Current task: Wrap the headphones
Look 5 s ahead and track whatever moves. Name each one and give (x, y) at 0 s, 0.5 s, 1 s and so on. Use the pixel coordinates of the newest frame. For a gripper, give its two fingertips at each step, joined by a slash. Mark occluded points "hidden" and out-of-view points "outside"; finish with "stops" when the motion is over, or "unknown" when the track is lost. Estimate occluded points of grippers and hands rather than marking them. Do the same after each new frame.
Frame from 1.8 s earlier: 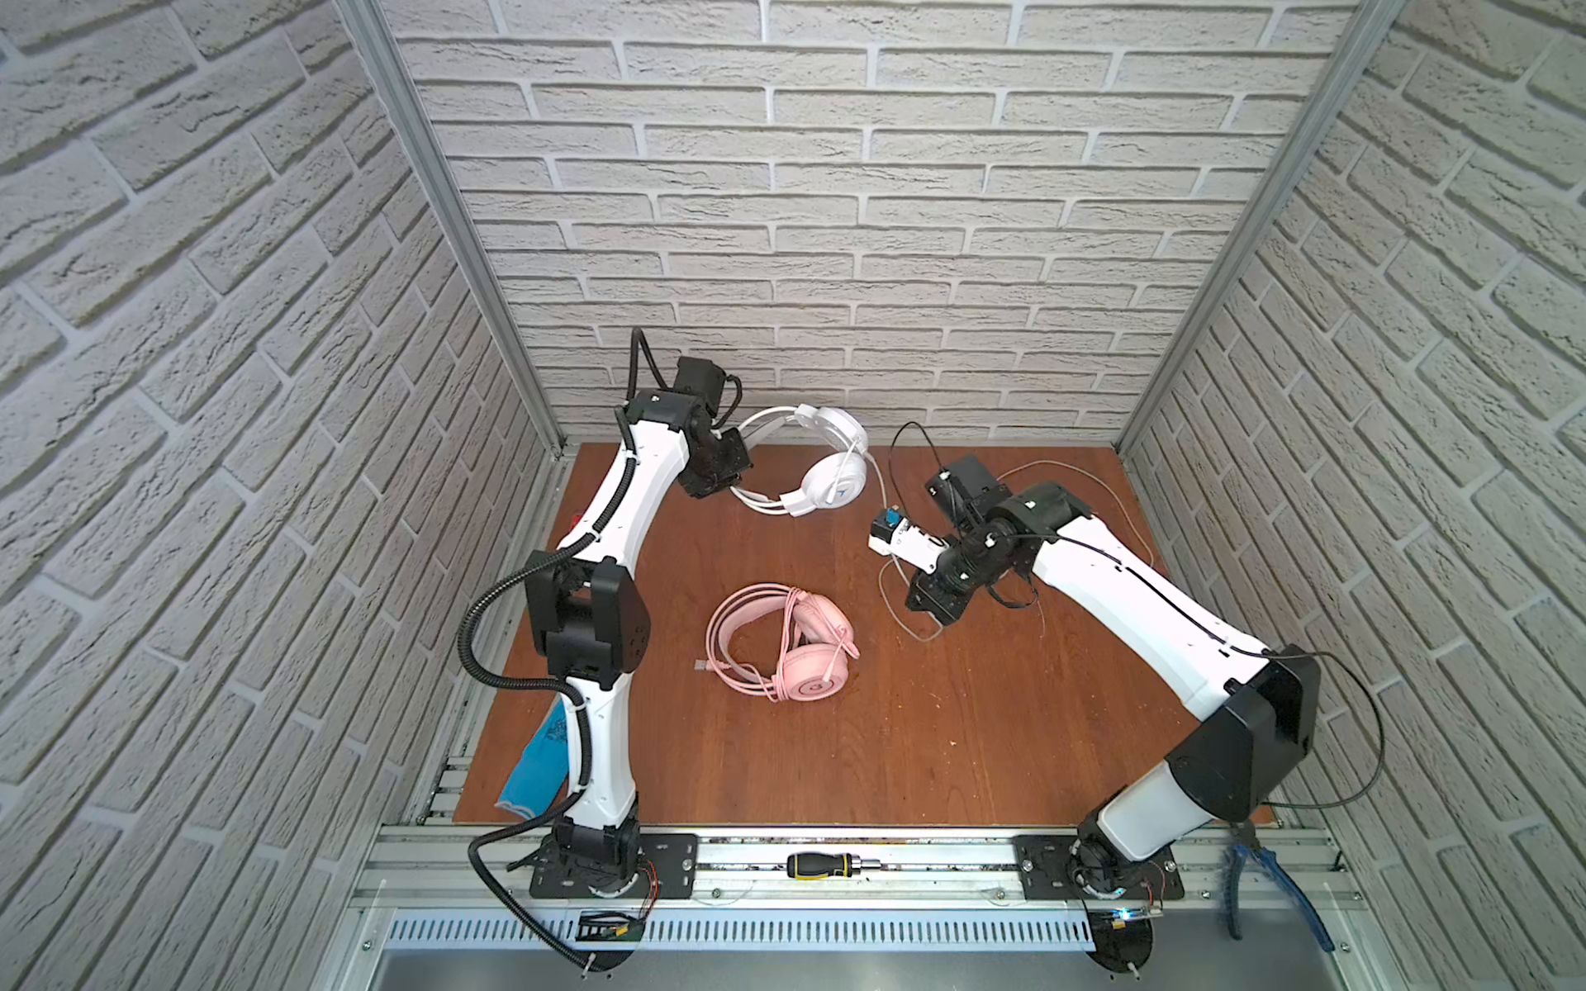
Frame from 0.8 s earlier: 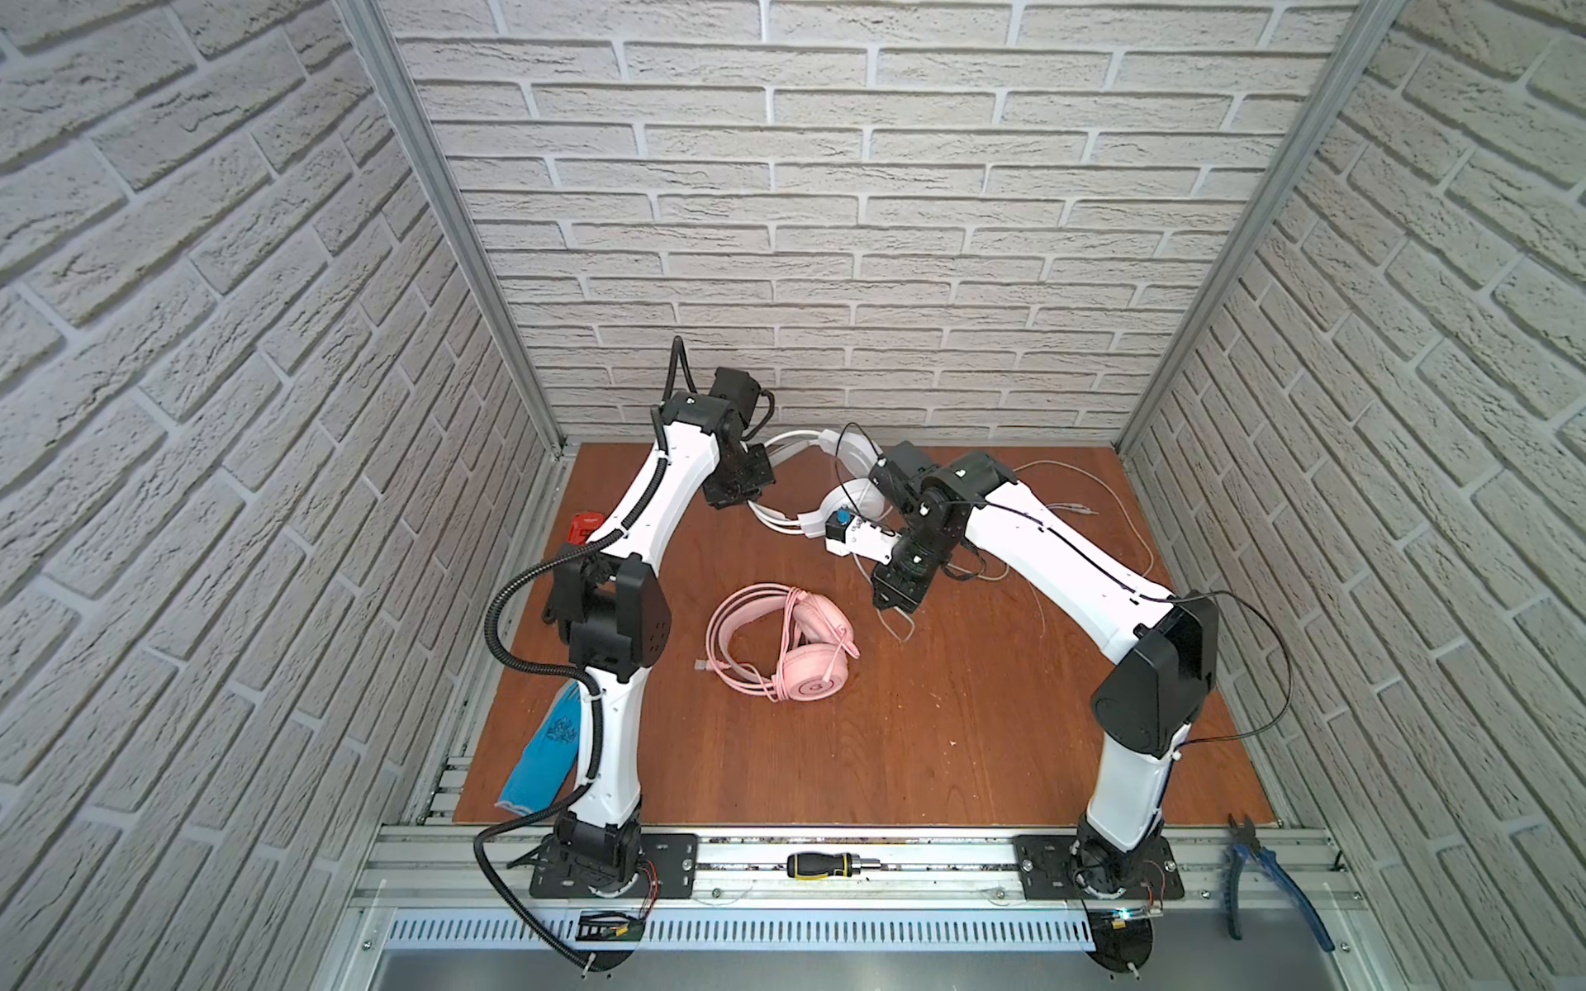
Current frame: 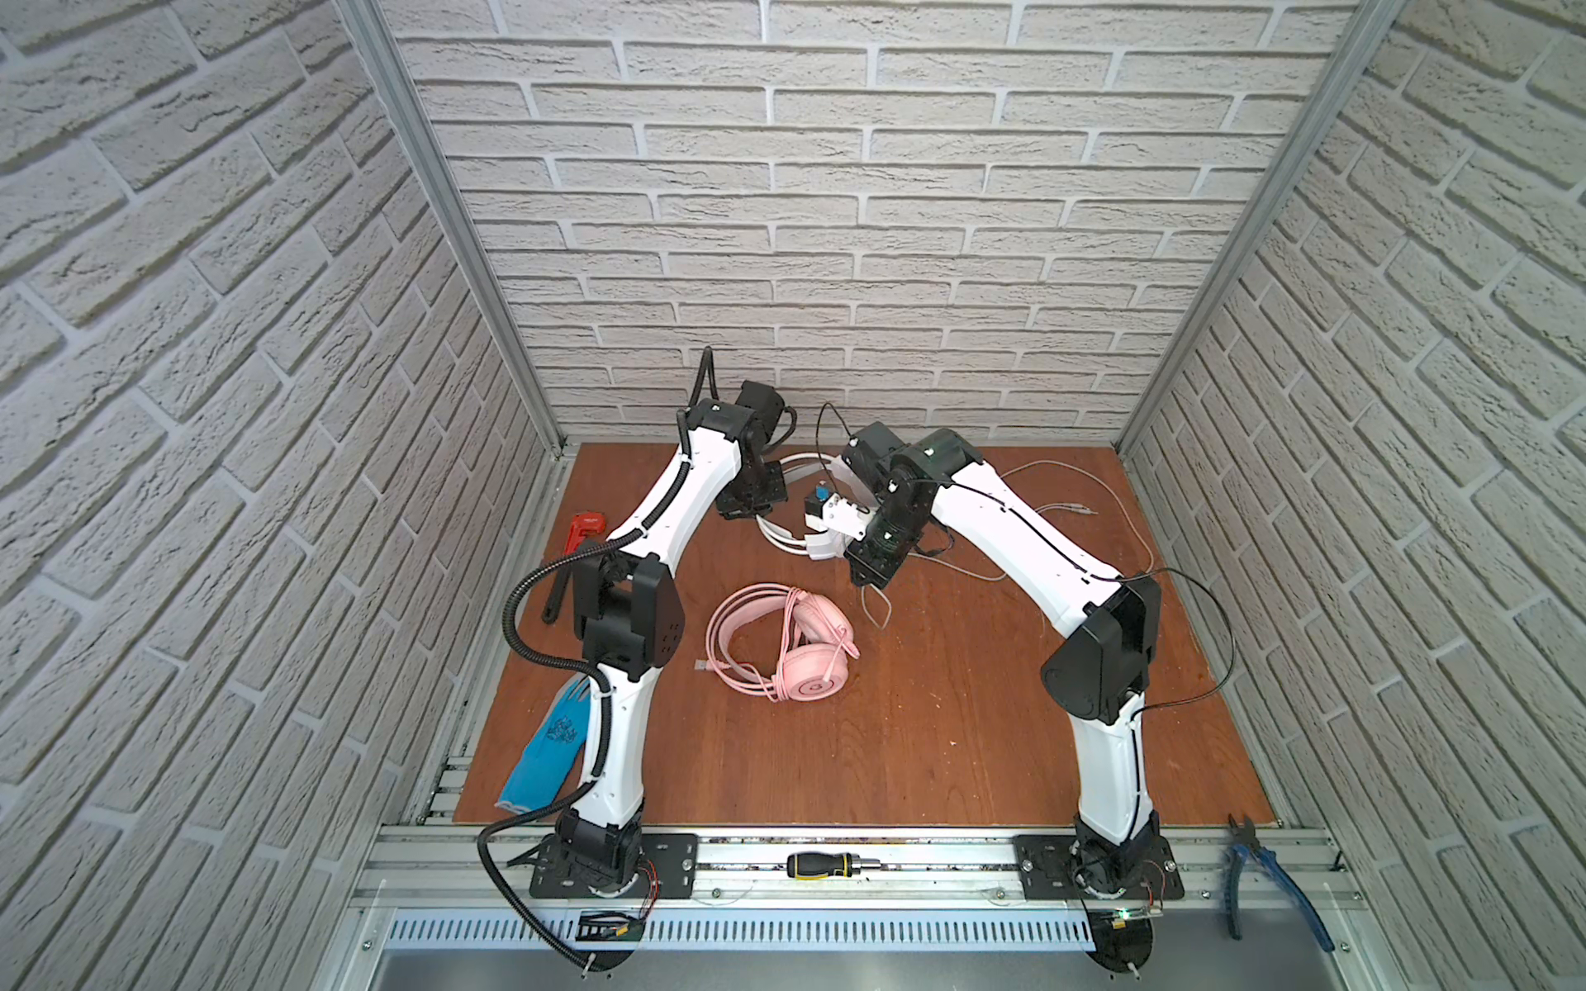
white headphones with cable: (820, 505) (820, 515) (809, 503) (793, 483) (796, 468) (797, 466) (795, 466) (782, 470) (773, 481) (786, 495) (800, 505)
robot's left gripper: (760, 516)/(763, 515) (754, 518)/(757, 517) (721, 508)/(724, 507) (718, 496)/(721, 495) (726, 490)/(729, 488) (728, 489)/(731, 487) (726, 490)/(729, 489) (709, 497)/(712, 495) (694, 500)/(697, 498) (713, 510)/(716, 509) (731, 514)/(734, 513)
robot's right gripper: (857, 583)/(858, 581) (879, 570)/(881, 568) (960, 588)/(962, 587) (966, 605)/(969, 605) (948, 610)/(960, 612) (929, 607)/(942, 612) (947, 579)/(950, 579) (973, 579)/(975, 578) (960, 595)/(962, 593) (906, 591)/(907, 588) (878, 571)/(879, 569)

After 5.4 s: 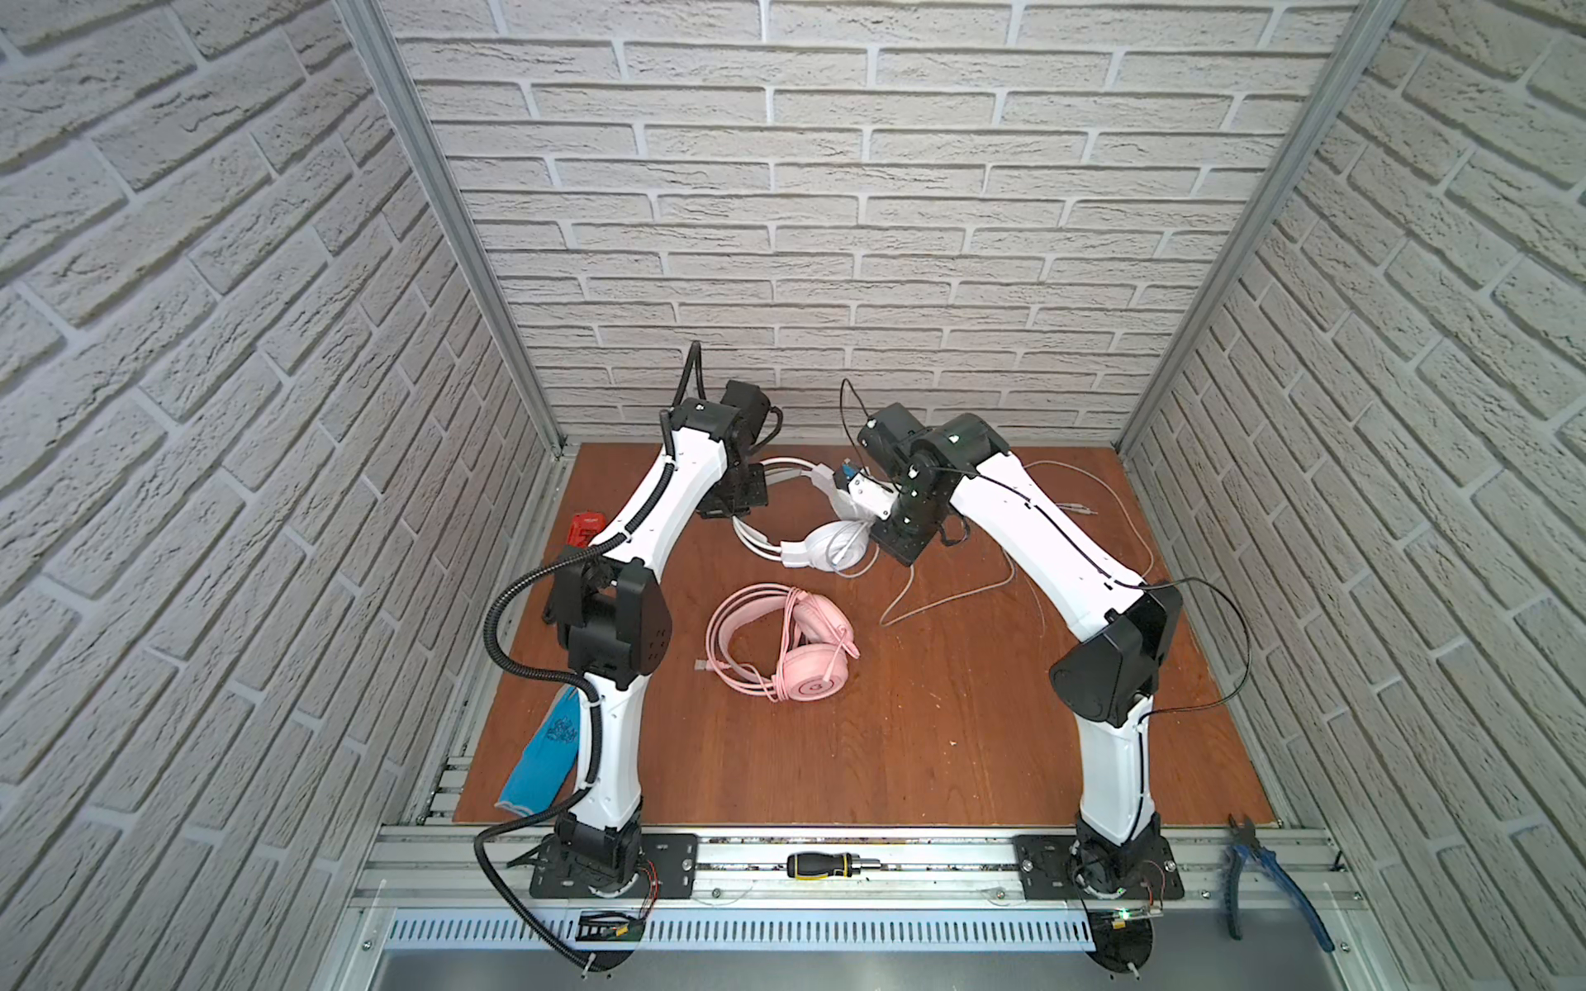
white headphones with cable: (808, 515) (818, 520) (823, 520) (820, 523) (820, 528) (836, 538) (852, 548) (867, 557) (871, 551) (874, 544) (876, 528)
robot's left gripper: (736, 516)/(739, 516) (747, 516)/(750, 516) (754, 510)/(757, 510) (751, 516)/(754, 516) (752, 519)/(755, 518) (759, 521)/(762, 521) (782, 527)/(785, 528) (803, 530)/(806, 530) (811, 531)/(814, 531) (817, 525)/(820, 525) (817, 514)/(820, 514)
robot's right gripper: (895, 549)/(897, 547) (918, 532)/(920, 530) (899, 553)/(900, 551) (897, 551)/(899, 550) (911, 541)/(913, 539) (950, 521)/(953, 520) (950, 497)/(952, 496) (914, 510)/(916, 509) (904, 541)/(907, 541) (892, 545)/(907, 549) (884, 579)/(902, 587)

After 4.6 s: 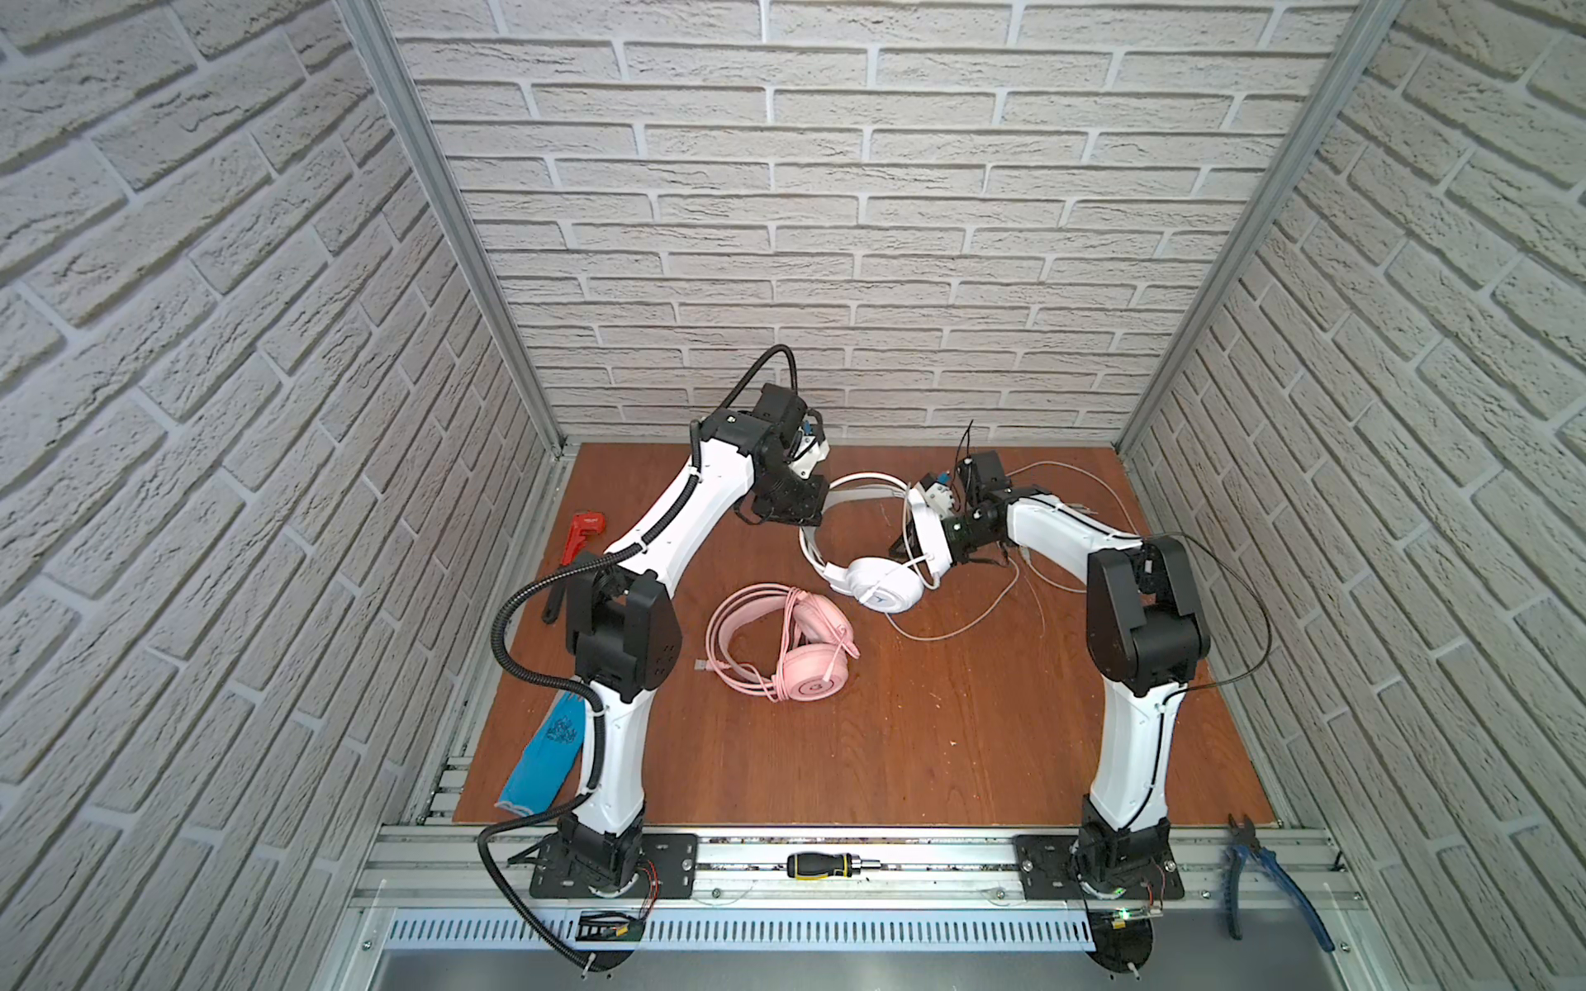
white headphones with cable: (875, 543) (877, 524) (873, 506) (868, 513) (864, 498) (860, 476) (853, 458) (837, 448) (833, 451) (822, 464) (827, 470)
robot's left gripper: (817, 523)/(819, 523) (816, 513)/(819, 512) (810, 501)/(813, 500) (806, 516)/(808, 515) (804, 505)/(807, 504) (802, 491)/(805, 490) (787, 472)/(790, 471) (773, 467)/(775, 466) (768, 473)/(771, 471) (756, 492)/(758, 490) (761, 494)/(764, 493)
robot's right gripper: (891, 552)/(908, 556) (881, 580)/(898, 587) (867, 591)/(883, 596) (880, 572)/(900, 579) (863, 579)/(884, 583) (858, 602)/(871, 605) (861, 615)/(870, 617) (865, 626)/(873, 626) (880, 639)/(882, 639) (888, 649)/(889, 648) (888, 626)/(889, 625)

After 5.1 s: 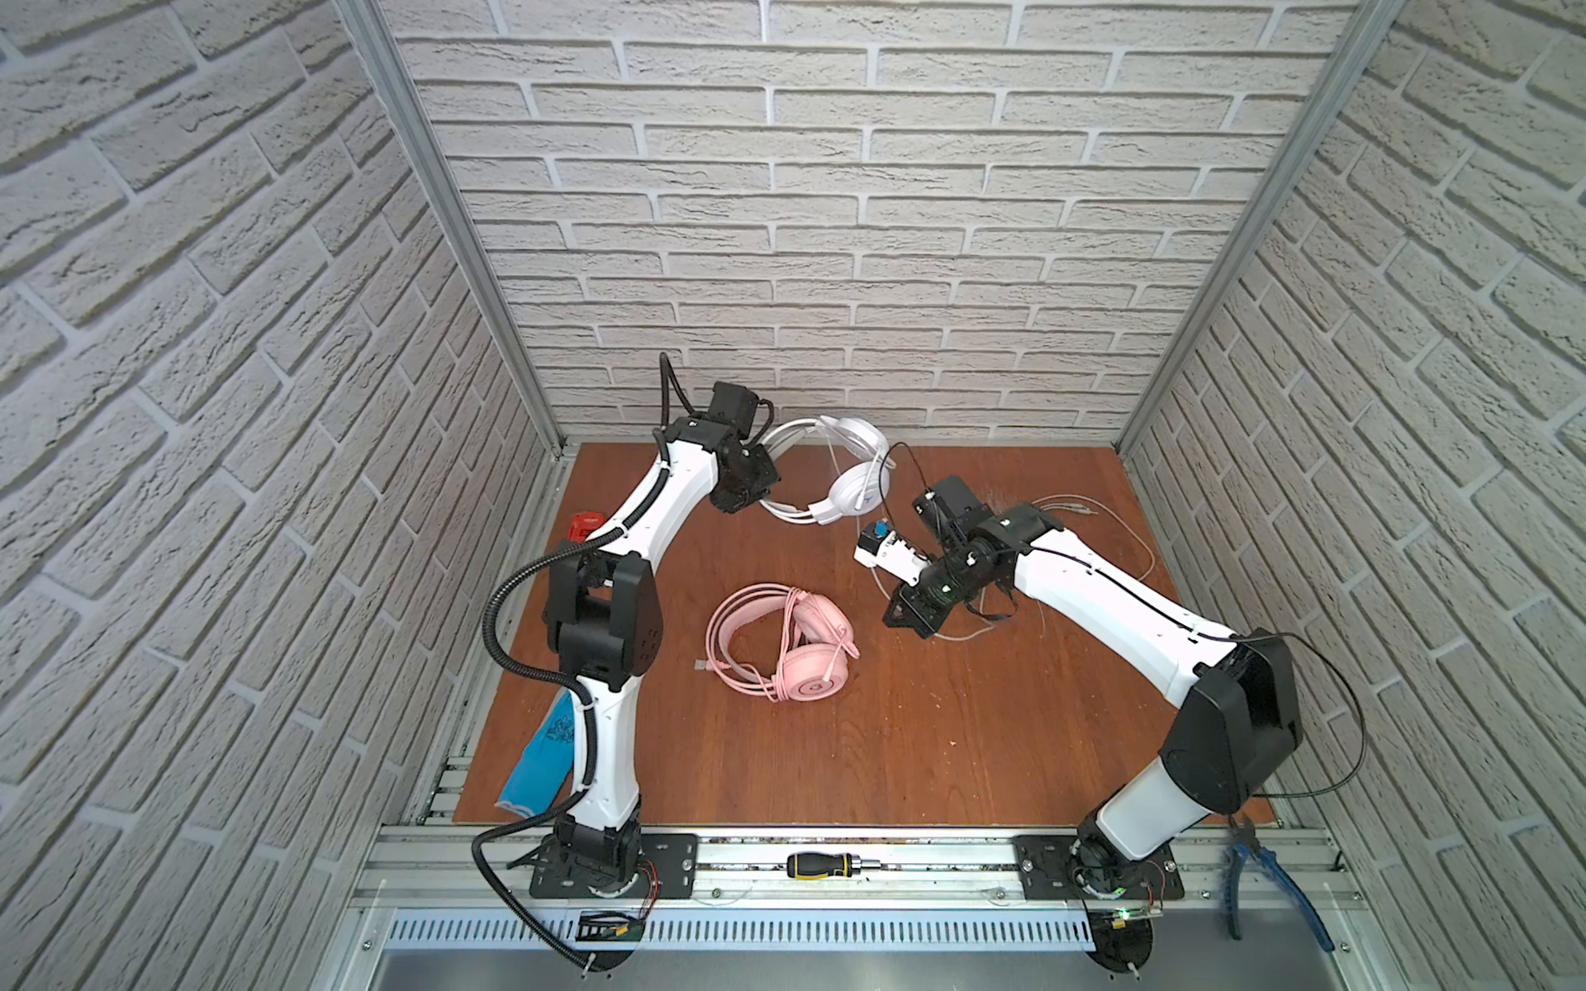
white headphones with cable: (828, 471) (845, 499) (863, 523) (878, 541) (885, 550) (890, 552) (890, 558) (902, 558) (908, 542) (914, 525) (904, 504)
robot's left gripper: (764, 495)/(766, 494) (790, 499)/(793, 498) (801, 519)/(804, 518) (810, 522)/(813, 523) (823, 524)/(826, 525) (830, 523)/(833, 524) (833, 527)/(836, 528) (844, 534)/(847, 535) (849, 514)/(852, 514) (855, 510)/(858, 510) (838, 502)/(840, 502)
robot's right gripper: (886, 624)/(887, 623) (887, 613)/(888, 612) (897, 584)/(898, 582) (920, 537)/(921, 535) (932, 523)/(934, 522) (937, 519)/(941, 517) (947, 526)/(957, 523) (953, 558)/(964, 559) (938, 567)/(950, 570) (928, 566)/(937, 569) (934, 583)/(938, 584)

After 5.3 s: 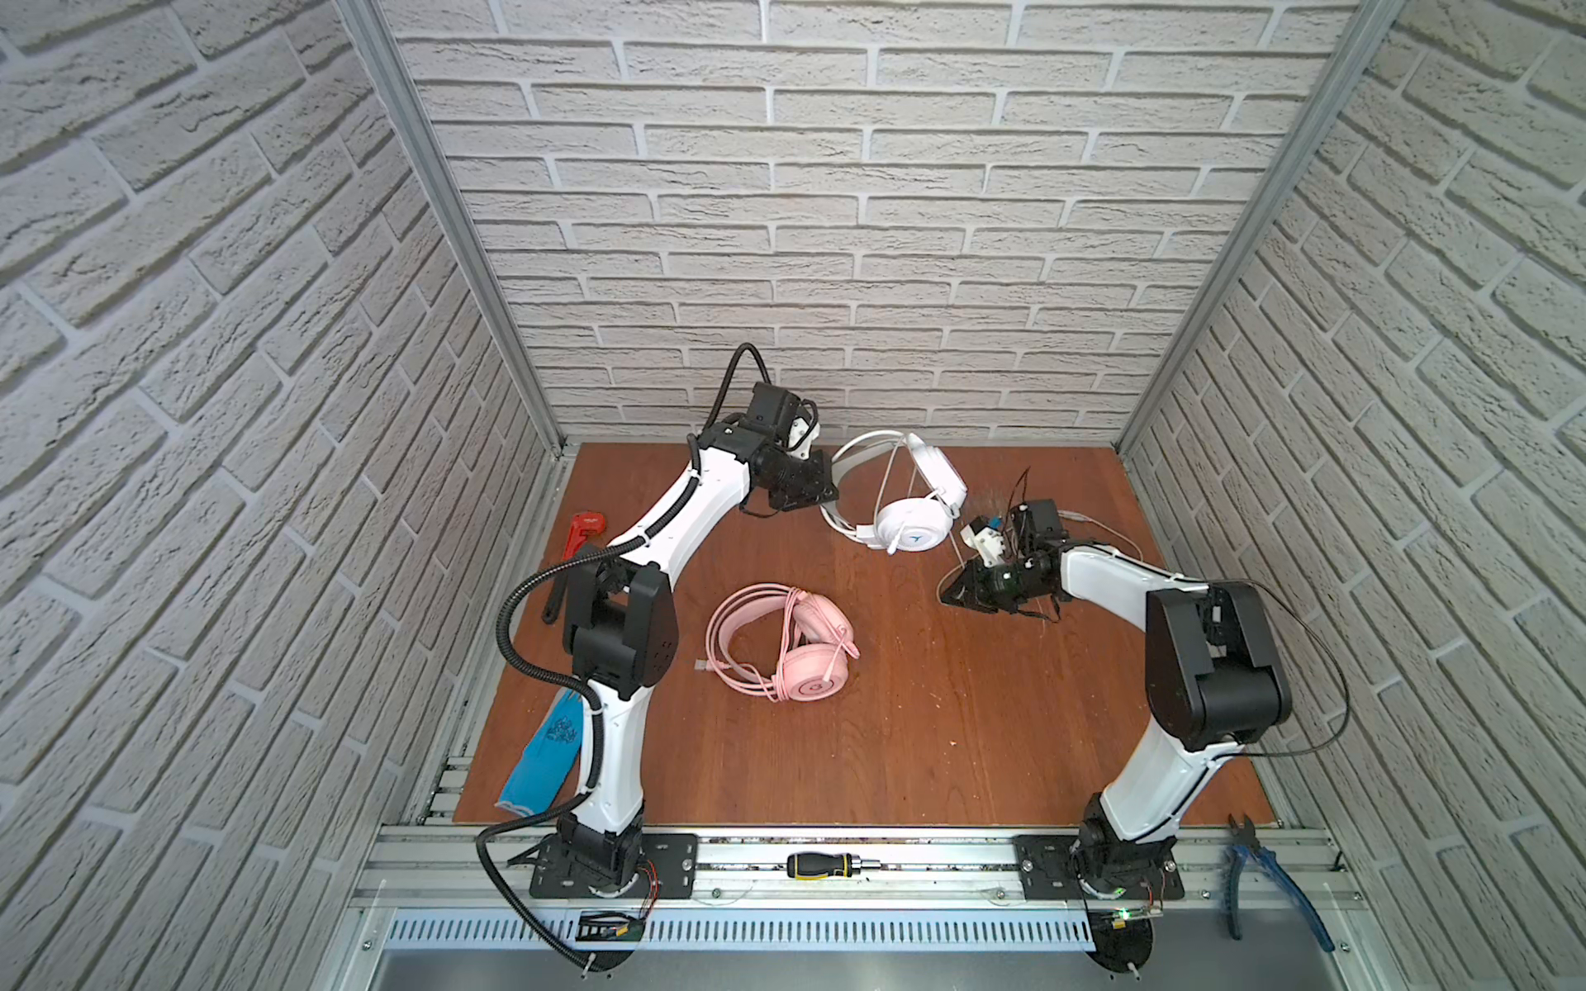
white headphones with cable: (897, 493) (892, 471) (892, 476) (891, 475) (885, 470) (871, 471) (866, 475) (855, 473) (855, 476) (845, 471) (840, 461)
robot's left gripper: (834, 496)/(837, 495) (830, 480)/(833, 479) (829, 484)/(832, 483) (829, 483)/(832, 482) (821, 484)/(823, 482) (808, 488)/(810, 487) (797, 493)/(799, 491) (791, 493)/(793, 492) (789, 497)/(792, 496) (782, 493)/(784, 491) (774, 468)/(776, 467)
robot's right gripper: (942, 598)/(946, 599) (958, 607)/(968, 609) (954, 566)/(976, 571) (934, 574)/(936, 575) (959, 573)/(961, 573) (1004, 590)/(1007, 590) (953, 625)/(957, 624) (922, 620)/(928, 619) (913, 620)/(925, 618) stops

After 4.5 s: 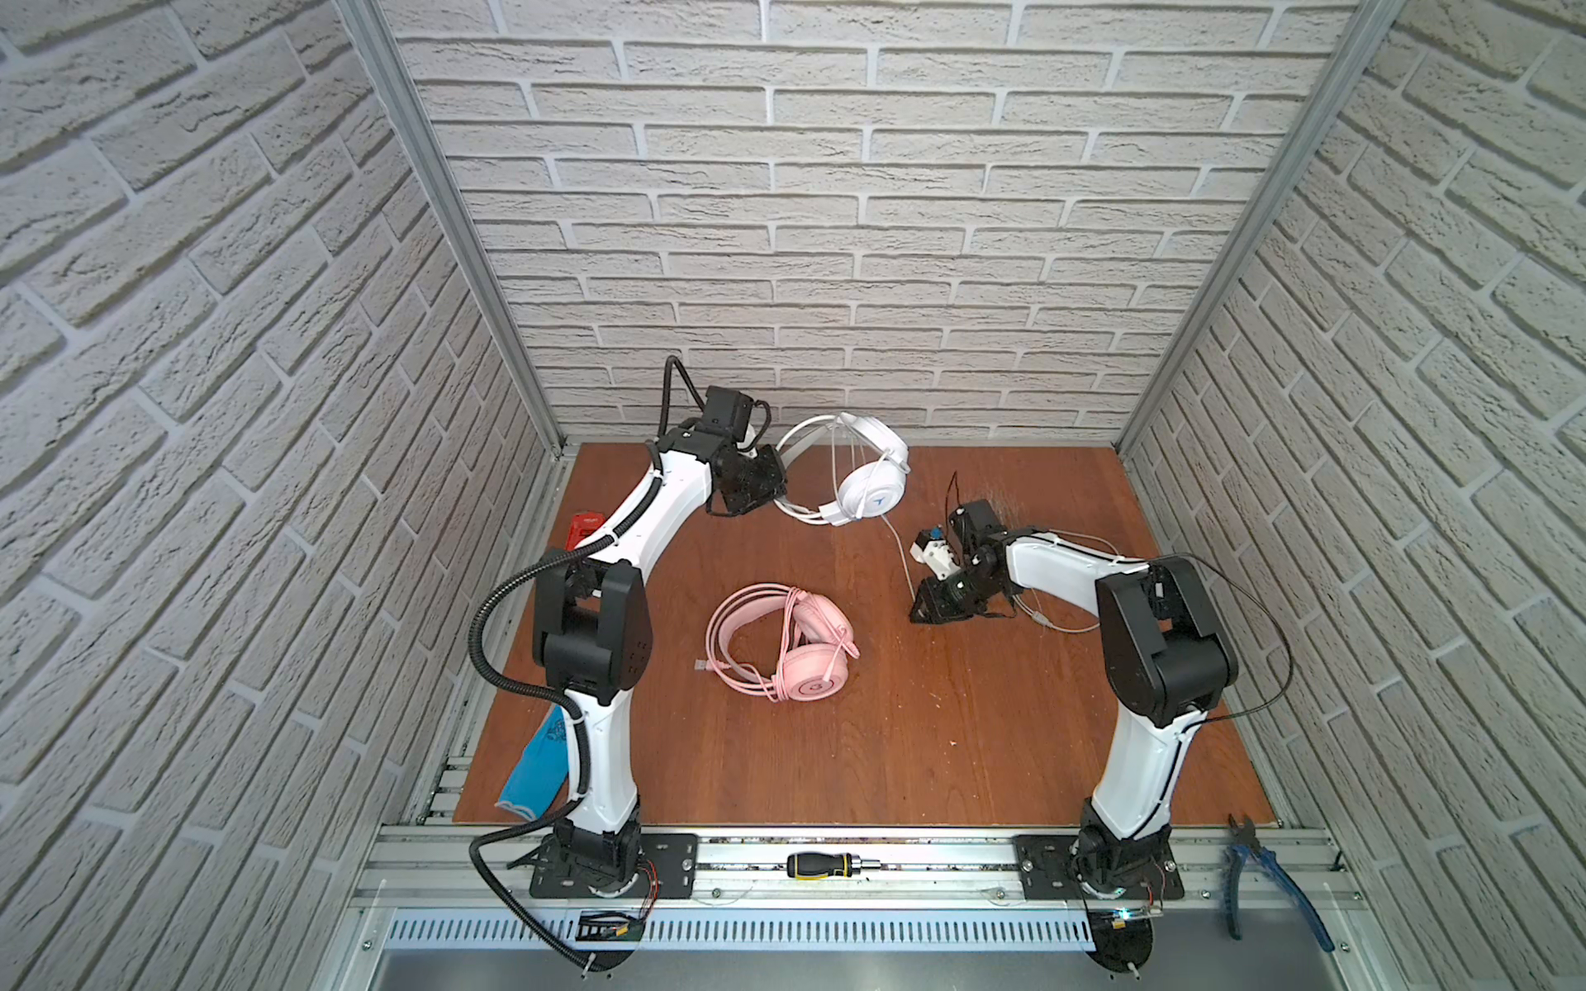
white headphones with cable: (845, 471) (840, 461) (834, 454) (825, 461) (826, 477) (832, 486) (830, 477) (831, 489) (837, 511) (847, 515) (873, 522)
robot's right gripper: (911, 621)/(924, 619) (911, 626)/(923, 624) (916, 645)/(918, 644) (904, 640)/(905, 639) (882, 602)/(883, 600) (872, 603)/(873, 601) (881, 649)/(882, 647) (854, 631)/(855, 628) (879, 579)/(880, 577) (904, 530)/(906, 528) (932, 498)/(934, 496)

